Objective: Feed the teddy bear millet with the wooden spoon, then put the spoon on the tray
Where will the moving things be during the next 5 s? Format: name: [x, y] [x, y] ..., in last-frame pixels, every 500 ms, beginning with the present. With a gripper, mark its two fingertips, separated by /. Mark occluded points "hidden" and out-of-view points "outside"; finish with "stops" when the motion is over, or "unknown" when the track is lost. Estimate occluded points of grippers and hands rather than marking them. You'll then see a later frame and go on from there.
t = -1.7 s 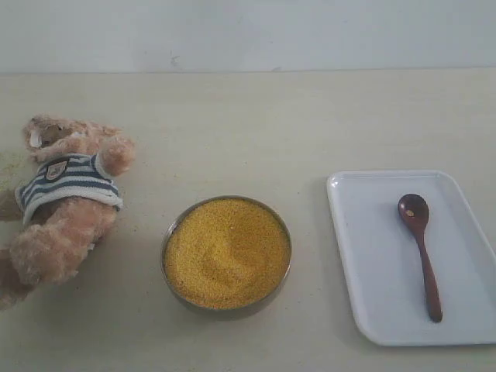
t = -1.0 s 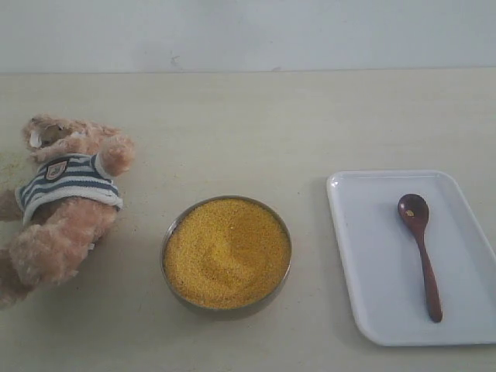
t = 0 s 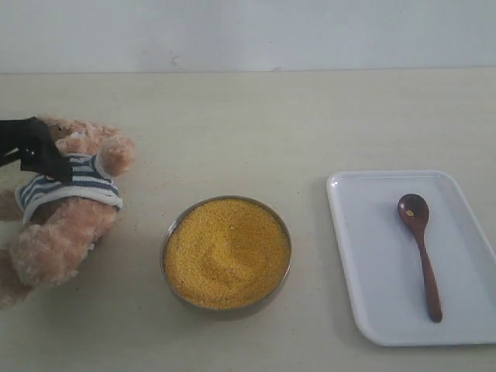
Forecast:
teddy bear in striped sweater: [64, 206] [61, 195] [59, 183] [60, 174] [75, 177] [90, 179] [89, 173] [86, 169] [85, 167] [85, 167] [86, 171]
left gripper: [68, 181]/[2, 166] [65, 196]/[5, 181] [62, 211]/[8, 196] [57, 224]/[12, 207] [46, 229]/[15, 205] [35, 235]/[18, 203] [29, 230]/[17, 198] [28, 227]/[15, 194] stops
right gripper: outside outside outside outside outside outside [434, 169]/[491, 176] [409, 226]/[467, 223] [402, 268]/[453, 265] [412, 270]/[434, 269] [361, 245]/[375, 242]

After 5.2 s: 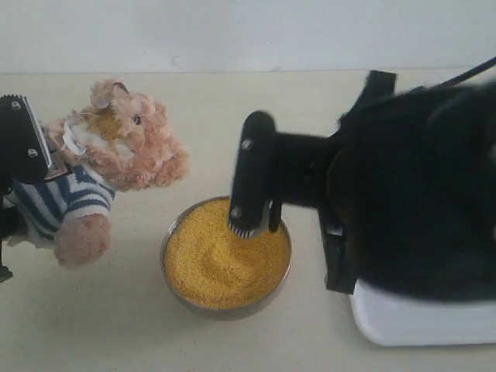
dark wooden spoon: hidden hidden [267, 222] hidden [275, 262] [287, 237] [232, 209] [177, 181] [136, 159] [115, 139] [120, 146]
left gripper: [28, 227]/[15, 195] [32, 231]/[19, 199] [34, 234]/[22, 202] [34, 234]/[22, 202] [34, 234]/[22, 202] [34, 234]/[22, 202] [37, 233]/[23, 201] [39, 233]/[25, 201] stops
right gripper: [335, 232]/[347, 229] [295, 227]/[305, 220] [268, 238]/[275, 229] [267, 271]/[275, 262] [284, 271]/[288, 259] [295, 250]/[303, 237] [237, 221]/[246, 210] [179, 192]/[190, 183] [136, 172]/[147, 164] [116, 152]/[126, 145] [120, 158]/[127, 149]

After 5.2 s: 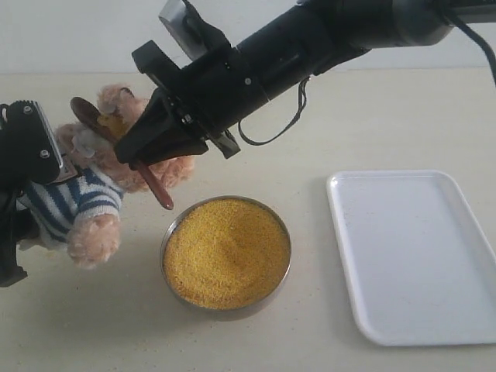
teddy bear in striped sweater: [95, 177] [94, 174] [88, 161] [60, 164] [55, 175] [56, 179] [62, 189] [67, 199] [69, 207] [66, 212] [65, 214]
dark wooden spoon: [122, 149] [129, 140] [139, 87] [348, 153] [419, 213] [421, 245] [419, 245] stops
left gripper: [40, 231]/[26, 199] [41, 230]/[25, 199] [47, 228]/[23, 198] [57, 230]/[11, 206] [66, 230]/[14, 211] [71, 229]/[17, 212] [80, 229]/[24, 214] [90, 228]/[31, 217] [103, 233]/[30, 221] [83, 190]/[16, 185] [39, 117]/[5, 113]
right gripper: [122, 160]/[127, 150] [130, 152]/[135, 141] [143, 104]/[149, 92] [349, 167]/[362, 162] [418, 229]/[433, 227] [420, 250]/[437, 250] [416, 221]/[442, 224] [413, 191]/[446, 198] [402, 184]/[436, 191] [405, 183]/[441, 190] outside

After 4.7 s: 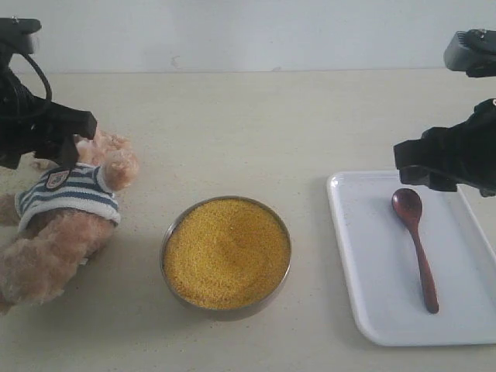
left gripper: [71, 168]/[12, 167] [17, 84]/[0, 77] outside outside outside outside outside outside outside outside outside

